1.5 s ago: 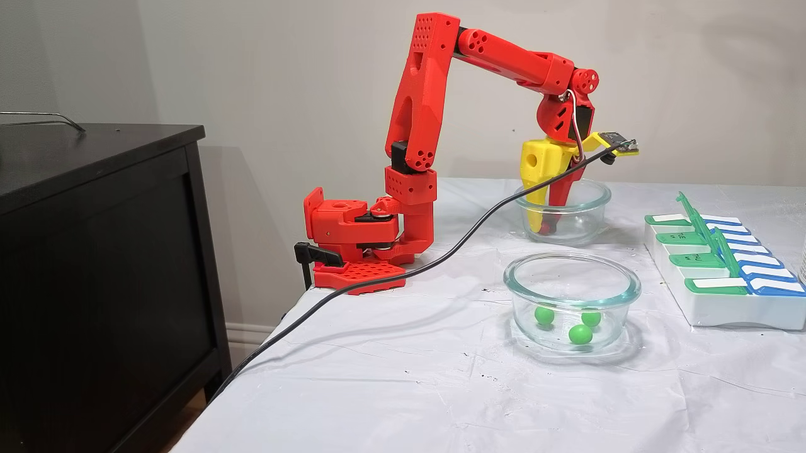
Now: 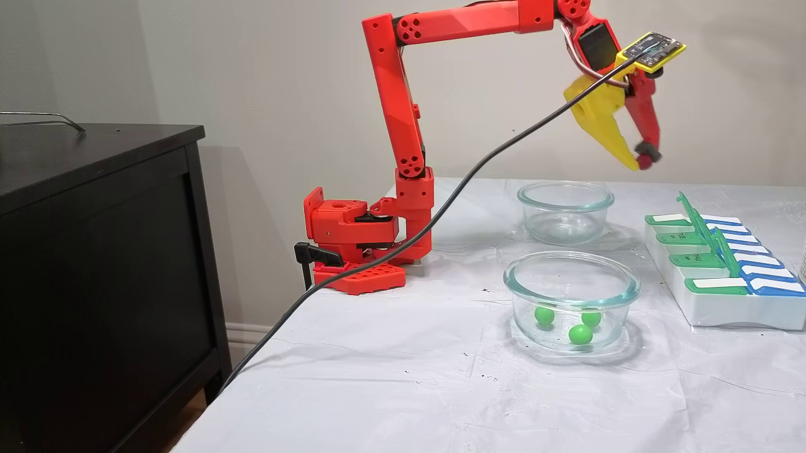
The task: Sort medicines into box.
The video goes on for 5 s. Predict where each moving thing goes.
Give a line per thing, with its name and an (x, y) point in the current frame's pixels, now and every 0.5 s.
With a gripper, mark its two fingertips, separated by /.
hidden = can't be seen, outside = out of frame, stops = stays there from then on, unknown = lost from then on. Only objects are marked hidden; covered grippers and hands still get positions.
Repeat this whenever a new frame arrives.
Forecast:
red ball: (644, 161) (662, 203) (680, 245) (694, 262) (700, 264) hidden hidden hidden hidden hidden hidden
yellow and red gripper: (636, 170)/(654, 160) (655, 212)/(673, 201) (674, 254)/(693, 243) (685, 271)/(705, 259) (692, 273)/(713, 262) (685, 273)/(706, 261) (675, 272)/(696, 259) (639, 254)/(651, 249) (574, 245)/(585, 242) (529, 256)/(542, 253) (540, 270)/(560, 265)

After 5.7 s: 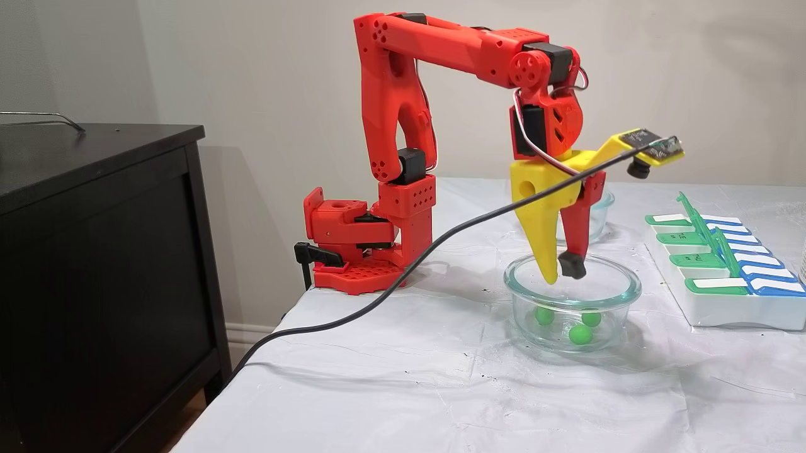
green ball: (544, 315) (544, 315) (544, 315) (544, 315) (544, 315) (544, 315) (544, 315) (544, 315) (566, 286) (635, 211) (656, 198)
yellow and red gripper: (552, 283)/(574, 277) (536, 295)/(556, 289) (532, 299)/(554, 294) (531, 305)/(552, 298) (534, 314)/(554, 305) (538, 322)/(555, 311) (539, 326)/(555, 317) (539, 328)/(554, 321) (559, 299)/(576, 294) (630, 223)/(648, 214) (651, 210)/(669, 199)

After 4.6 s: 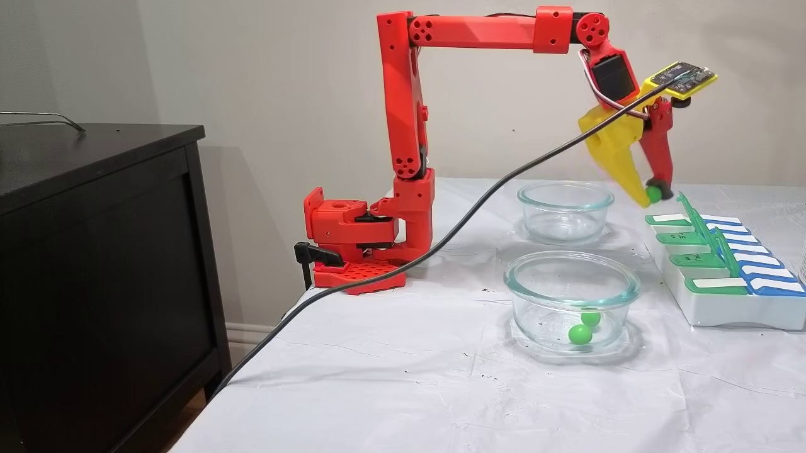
green ball: (651, 194) (657, 199) (645, 216) (656, 215) (668, 214) (678, 210) hidden hidden hidden hidden hidden
yellow and red gripper: (646, 206)/(665, 196) (652, 211)/(670, 200) (639, 228)/(656, 219) (648, 229)/(668, 216) (657, 230)/(679, 213) (661, 230)/(688, 208) (666, 228)/(693, 206) (660, 228)/(685, 208) (608, 202)/(622, 194) (594, 213)/(605, 207) (588, 245)/(608, 241)

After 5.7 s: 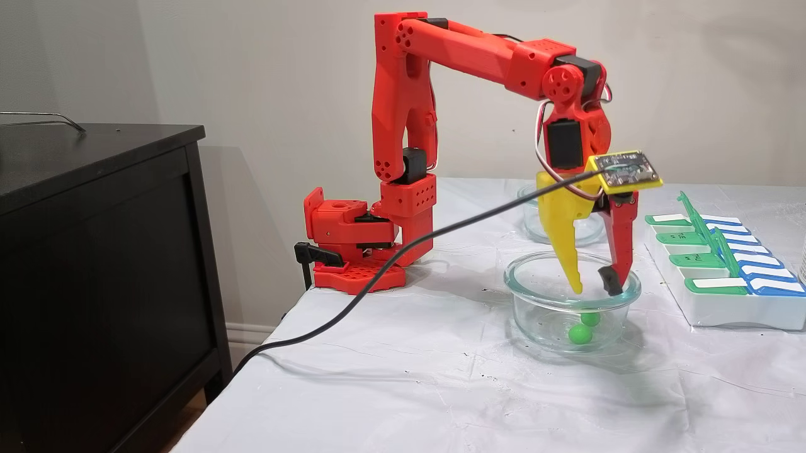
green ball: (591, 317) (591, 317) (591, 317) (591, 317) (581, 316) (582, 317) (582, 316) (584, 316) (585, 316) (601, 277) (620, 229)
yellow and red gripper: (579, 293)/(615, 293) (574, 297)/(612, 295) (568, 300)/(610, 296) (565, 311)/(606, 303) (565, 325)/(606, 322) (569, 330)/(608, 330) (567, 326)/(604, 325) (571, 323)/(598, 320) (573, 322)/(597, 320) (589, 286)/(613, 280) (608, 242)/(633, 232)

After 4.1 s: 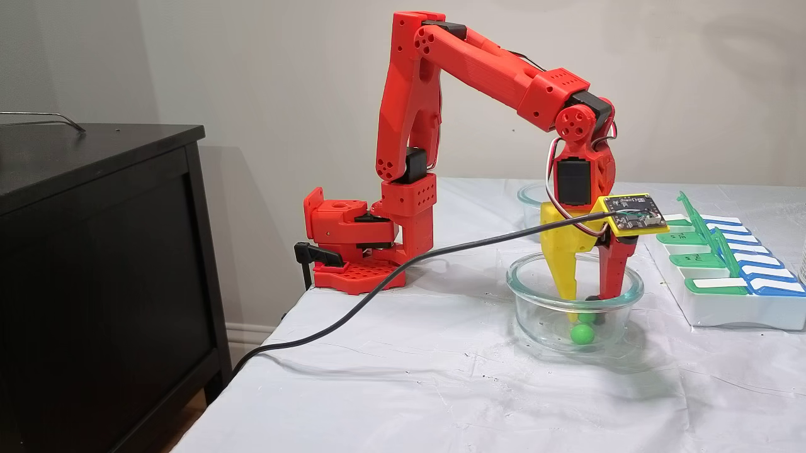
green ball: (586, 316) (605, 268) (626, 220) (657, 188) (674, 217) (688, 240) hidden hidden hidden hidden hidden
yellow and red gripper: (573, 322)/(597, 320) (593, 277)/(617, 271) (616, 233)/(640, 221) (652, 202)/(671, 187) (668, 230)/(687, 216) (681, 252)/(702, 238) (666, 241)/(690, 227) (594, 219)/(606, 211) (570, 283)/(588, 277) (577, 298)/(608, 286) (568, 316)/(599, 307)

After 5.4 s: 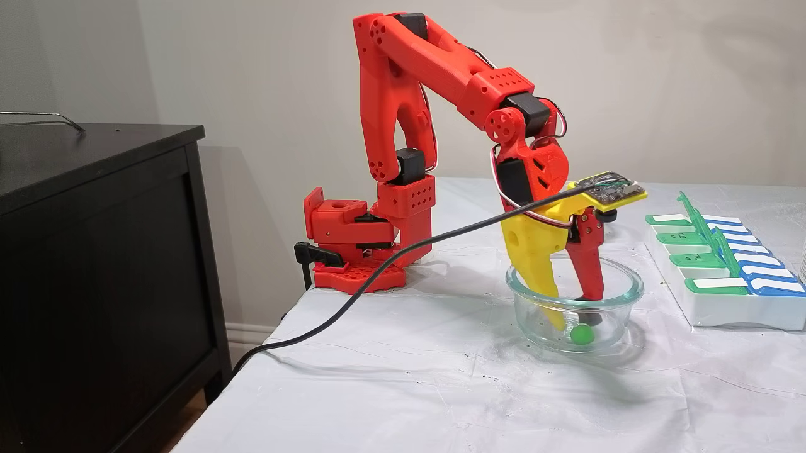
green ball: (582, 335) (594, 333) (593, 333) (593, 333) (603, 300) (614, 267) (636, 249) (678, 255) (719, 262) hidden hidden
yellow and red gripper: (562, 331)/(592, 323) (584, 335)/(608, 326) (588, 341)/(611, 331) (583, 344)/(607, 335) (594, 311)/(617, 301) (604, 279)/(626, 268) (626, 262)/(649, 250) (665, 269)/(691, 255) (704, 276)/(733, 260) (701, 257)/(731, 243) (713, 205)/(724, 198)

